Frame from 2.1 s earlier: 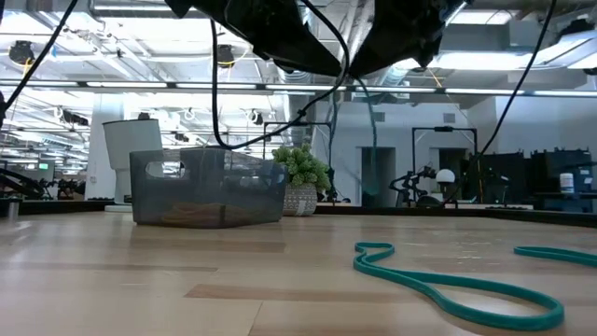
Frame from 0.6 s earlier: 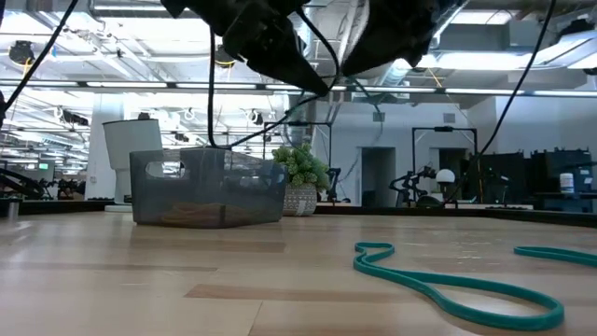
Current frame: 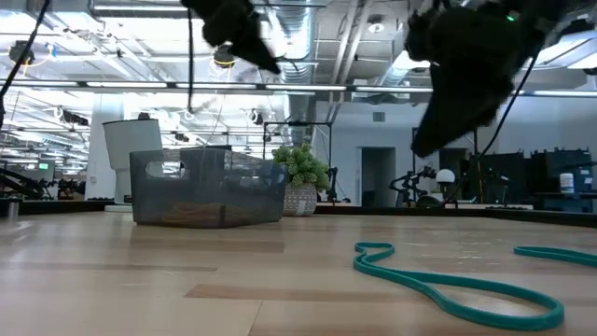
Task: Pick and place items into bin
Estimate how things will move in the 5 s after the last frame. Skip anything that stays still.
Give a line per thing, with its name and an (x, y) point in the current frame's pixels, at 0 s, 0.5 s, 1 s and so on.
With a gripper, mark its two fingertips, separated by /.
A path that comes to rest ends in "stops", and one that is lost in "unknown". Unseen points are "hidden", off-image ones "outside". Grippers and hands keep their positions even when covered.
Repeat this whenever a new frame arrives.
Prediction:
teal rubber band: (289, 119) (209, 163) (212, 183) (215, 198) stops
teal rubber band: (457, 287) (457, 287) (457, 287) (457, 287) (457, 287) (457, 287) (457, 287) (457, 287) (457, 287) (365, 198) (211, 49)
robot's left gripper: (282, 74)/(282, 74) (234, 142)/(234, 142) (236, 169)/(234, 170) (272, 122)/(271, 119) (312, 83)/(305, 74) (353, 173)/(349, 169) (383, 216)/(380, 219) (383, 217)/(381, 218) (382, 259)/(381, 262) (342, 212)/(342, 212) (262, 27)/(262, 27)
robot's right gripper: (415, 148)/(418, 153) (438, 186)/(444, 190) (445, 195)/(449, 198) (452, 193)/(457, 198) stops

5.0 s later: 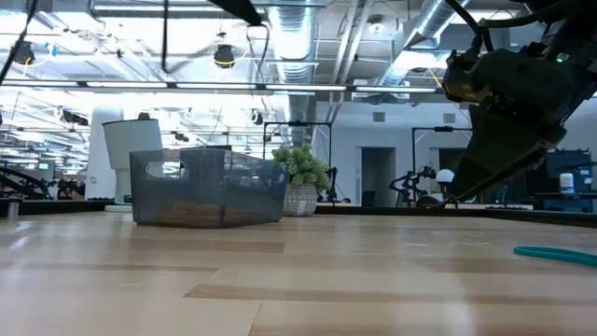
teal rubber band: (211, 49) (203, 116) (191, 180) (198, 185) (204, 189) (209, 193) stops
teal rubber band: (562, 256) (562, 256) (562, 256) (562, 256) (562, 256) (561, 256) (560, 256) (559, 256) (530, 243) (429, 196) (342, 152)
robot's left gripper: (262, 27)/(262, 27) (247, 113)/(247, 113) (227, 182)/(227, 182) (235, 185)/(235, 187) (293, 96)/(294, 94) (284, 90)/(282, 87) (279, 92)/(277, 90) (275, 95)/(273, 92) (274, 95)/(273, 92) (314, 63)/(312, 56) (333, 78)/(333, 72)
robot's right gripper: (453, 194)/(457, 198) (451, 192)/(456, 197) (450, 191)/(454, 195) (449, 191)/(453, 195) (468, 199)/(469, 204) (538, 180)/(528, 191) (533, 266)/(525, 261) (583, 278)/(570, 272) (503, 256)/(503, 255) (383, 101)/(383, 101) (344, 93)/(344, 93)

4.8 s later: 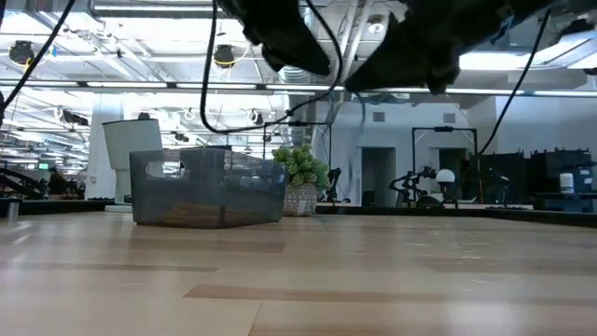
teal rubber band: (343, 154) (340, 149) (336, 144) (339, 145) (353, 149) (366, 154) (370, 160) (366, 159) (351, 154) (307, 155) (234, 153)
robot's left gripper: (330, 71)/(330, 65) (336, 101)/(337, 97) (336, 102)/(336, 99) (340, 90)/(338, 86) (303, 105)/(298, 100) (337, 85)/(337, 83) (337, 88)/(336, 86) (337, 89)/(337, 87) (337, 101)/(337, 101) (323, 110)/(323, 110) (247, 79)/(247, 79)
robot's right gripper: (349, 86)/(349, 86) (334, 84)/(334, 84) (335, 85)/(335, 85) (332, 83)/(332, 83) (357, 99)/(357, 99) (348, 94)/(348, 94) (343, 87)/(343, 87) (345, 104)/(345, 104) (334, 87)/(334, 87) (344, 105)/(346, 107) (384, 163)/(388, 164)

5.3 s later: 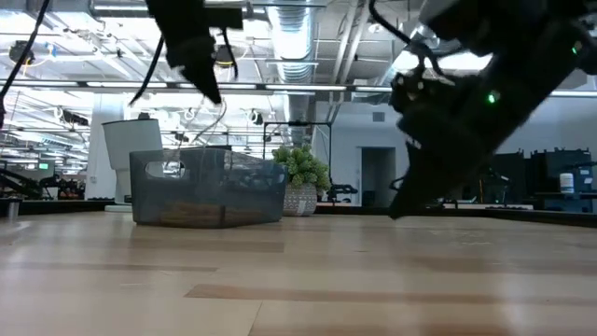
teal rubber band: (195, 145) (201, 151) (203, 177) (219, 188) stops
robot's left gripper: (219, 103)/(219, 103) (256, 130)/(256, 130) (241, 157)/(240, 157) (218, 88)/(216, 88) (122, 11)/(122, 8) (134, 8)/(128, 1) (156, 36)/(150, 30) (159, 55)/(154, 50) (159, 58)/(154, 53) (156, 92)/(150, 88) (156, 93)/(150, 88)
robot's right gripper: (393, 214)/(398, 212) (382, 181)/(387, 180) (385, 168)/(390, 167) (438, 45)/(437, 50) (522, 24)/(517, 35) outside outside outside/(559, 1) (542, 20)/(526, 32) (568, 11)/(542, 21) (511, 56)/(496, 64)

